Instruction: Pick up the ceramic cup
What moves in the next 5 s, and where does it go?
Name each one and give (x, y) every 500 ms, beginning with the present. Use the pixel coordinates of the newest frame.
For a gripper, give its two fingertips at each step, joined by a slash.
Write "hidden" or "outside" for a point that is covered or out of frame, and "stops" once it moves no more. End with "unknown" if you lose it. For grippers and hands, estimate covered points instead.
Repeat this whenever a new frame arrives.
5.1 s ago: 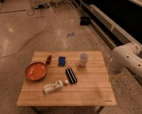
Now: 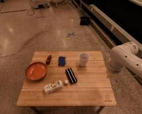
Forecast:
robot's right gripper: (107, 78)/(105, 69) (107, 78)/(105, 69) (107, 78)/(105, 69) (106, 78)/(104, 69) (107, 79)/(104, 67) (101, 76)/(97, 62) (93, 71)/(89, 58) (90, 68)/(85, 56) (86, 68)/(81, 55) (84, 70)/(79, 58) (84, 68)/(80, 60)

